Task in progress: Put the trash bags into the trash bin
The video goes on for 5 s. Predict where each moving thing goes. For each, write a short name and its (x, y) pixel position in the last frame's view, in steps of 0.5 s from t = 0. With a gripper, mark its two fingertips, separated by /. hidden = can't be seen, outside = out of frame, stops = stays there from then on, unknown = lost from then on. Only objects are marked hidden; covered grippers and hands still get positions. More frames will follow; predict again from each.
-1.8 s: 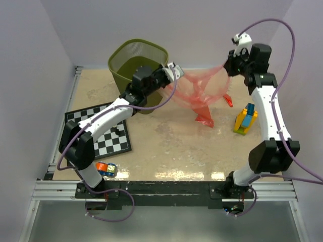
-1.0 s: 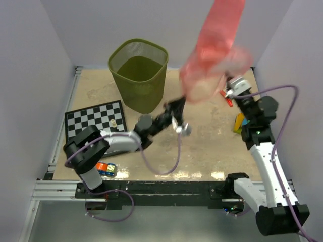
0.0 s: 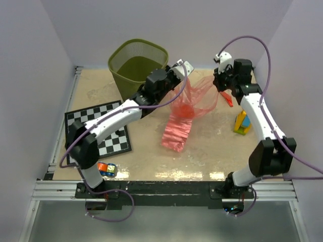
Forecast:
red plastic trash bag: (188, 108) (228, 41) (227, 57) (201, 115) (206, 59) (220, 41) (203, 95) (196, 107) (191, 107) (188, 110) (192, 119)
robot's left gripper: (177, 70)/(177, 70) outside (176, 119)/(176, 119) (175, 92)/(175, 92) (185, 26)/(185, 26) (182, 92)/(182, 92) (162, 113)/(162, 113) (179, 72)/(179, 72) (186, 1)/(186, 1) (164, 133)/(164, 133) (170, 84)/(170, 84)
robot's right gripper: (214, 82)/(214, 82) outside (212, 118)/(212, 118) (214, 92)/(214, 92) (227, 15)/(227, 15) (225, 70)/(225, 70) (221, 95)/(221, 95) (219, 69)/(219, 69) outside (225, 120)/(225, 120) (216, 93)/(216, 93)

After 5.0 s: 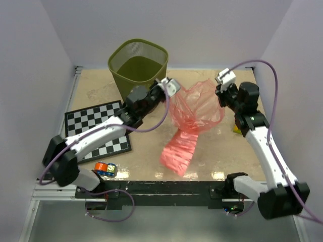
red plastic trash bag: (192, 120) (239, 32) (212, 98) (192, 116) (208, 31) (192, 70) (201, 124) (206, 62) (207, 47) (204, 119) (180, 96)
robot's left gripper: (172, 79)/(172, 79) outside (175, 128)/(175, 128) (176, 99)/(176, 99) (182, 19)/(182, 19) (189, 85)/(189, 85) (167, 116)/(167, 116) (180, 68)/(180, 68) (197, 15)/(197, 15) (175, 127)/(175, 127) (182, 53)/(182, 53)
robot's right gripper: (216, 90)/(216, 90) outside (210, 132)/(210, 132) (211, 99)/(211, 99) (230, 14)/(230, 14) (213, 52)/(213, 52) (216, 95)/(216, 95) (212, 73)/(212, 73) (297, 22)/(297, 22) (217, 119)/(217, 119) (206, 75)/(206, 75)

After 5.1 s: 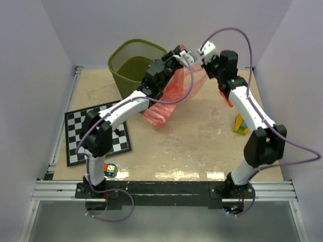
red plastic trash bag: (176, 90) (242, 13) (189, 126) (183, 100) (192, 56) (231, 18) (194, 127) (178, 97) (181, 107) (186, 120) (189, 118)
robot's left gripper: (180, 46)/(180, 46) (193, 1)/(193, 1) (168, 143)/(168, 143) (177, 63)/(177, 63) (179, 14)/(179, 14) (162, 4)/(162, 4) (166, 120)/(166, 120) (169, 65)/(169, 65) outside (170, 114)/(170, 114) (161, 107)/(161, 107)
robot's right gripper: (207, 65)/(207, 65) (265, 13)/(265, 13) (210, 126)/(210, 126) (200, 96)/(200, 96) (210, 11)/(210, 11) (259, 15)/(259, 15) (207, 118)/(207, 118) (198, 70)/(198, 70) outside (193, 133)/(193, 133) (199, 96)/(199, 96)

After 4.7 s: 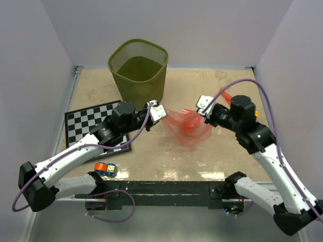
red plastic trash bag: (188, 127) (190, 109) (194, 97) (199, 91) (198, 89) (192, 89) (187, 92) (192, 95) (199, 99) (208, 98) (206, 100)
robot's left gripper: (165, 114)/(165, 114) (161, 97)/(164, 100) (158, 109)/(170, 124) (182, 92)/(197, 101) (190, 94)/(190, 94) (161, 95)/(161, 95) (155, 102)/(155, 102) (152, 104)/(154, 106) (165, 96)/(178, 112) (174, 93)/(189, 104) (165, 104)/(179, 117)
robot's right gripper: (197, 110)/(197, 110) (200, 92)/(200, 92) (210, 64)/(210, 64) (207, 64)/(207, 64) (210, 64)/(210, 64) (232, 69)/(232, 69) (231, 72)/(231, 72) (234, 70)/(234, 70) (218, 65)/(218, 65) (211, 66)/(211, 66) (212, 61)/(212, 61)

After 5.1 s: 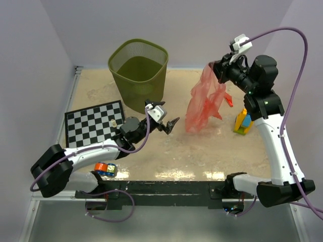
red plastic trash bag: (205, 101) (200, 102) (196, 97) (185, 92) (178, 90) (178, 91) (177, 94) (176, 96) (176, 96) (177, 91) (180, 85)
robot's left gripper: (166, 103)/(179, 117) (184, 94)/(198, 107) (182, 95)/(182, 95) (173, 88)/(173, 88) (175, 87)/(175, 87) (175, 89)/(175, 89) (173, 93)/(173, 93) (173, 93)/(173, 93) (172, 93)/(172, 93) (163, 96)/(163, 96) (160, 82)/(160, 82)
robot's right gripper: (210, 63)/(210, 63) (209, 64)/(209, 64) (205, 64)/(208, 63) (188, 55)/(205, 48) (195, 80)/(205, 74) (181, 92)/(187, 90) (177, 92)/(182, 91) (178, 94)/(184, 93) (178, 98)/(181, 97) (193, 90)/(193, 90) (202, 82)/(202, 82)

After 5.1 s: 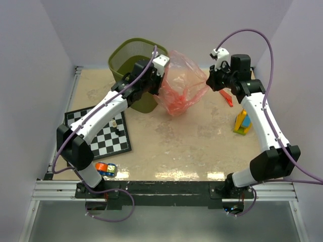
red plastic trash bag: (181, 84) (189, 85) (197, 20) (193, 63) (191, 89) (188, 114) (192, 122) (202, 123) (203, 120) (199, 116) (196, 113)
robot's left gripper: (160, 85)/(160, 85) (176, 78)/(176, 78) (173, 2)/(173, 2) (184, 75)/(184, 76) (161, 121)/(162, 122) (163, 113)/(167, 123) (156, 108)/(165, 117) (160, 113)/(167, 122) (166, 129)/(172, 136) (172, 132)/(177, 136) (170, 129)/(174, 131)
robot's right gripper: (207, 82)/(207, 82) (215, 76)/(215, 75) (229, 1)/(229, 1) (220, 69)/(220, 69) (215, 107)/(215, 107) (214, 98)/(214, 98) (216, 93)/(216, 93) (217, 92)/(217, 92) (216, 87)/(216, 87) (217, 82)/(217, 82) (218, 82)/(218, 81)

